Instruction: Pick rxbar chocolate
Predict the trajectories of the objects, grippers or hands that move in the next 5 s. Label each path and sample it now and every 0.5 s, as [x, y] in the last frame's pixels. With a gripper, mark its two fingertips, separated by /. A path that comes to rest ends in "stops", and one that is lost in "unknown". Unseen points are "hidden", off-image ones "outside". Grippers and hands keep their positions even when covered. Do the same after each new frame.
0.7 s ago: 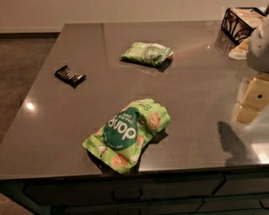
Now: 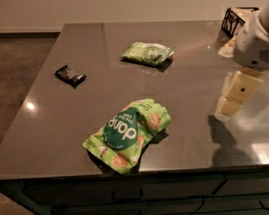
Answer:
robot gripper: [221, 118]/[224, 94] [188, 104]/[193, 82] [155, 91]/[162, 70] [125, 82]/[135, 61] [101, 82]/[114, 60] [81, 83]/[96, 62] [69, 87]/[86, 65] [64, 90]/[82, 69] [64, 90]/[80, 72] [67, 88]/[78, 75] [68, 85]/[74, 78]

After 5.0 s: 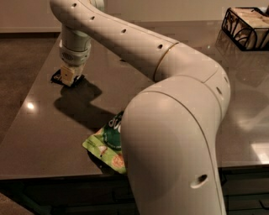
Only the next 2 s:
black chocolate rxbar: [68, 78] [69, 77] [76, 73] [85, 68] [95, 63]
robot gripper: [68, 85]/[74, 78] [70, 84]/[74, 79] [77, 78]/[80, 73] [87, 69]/[90, 65] [97, 60]/[100, 56]

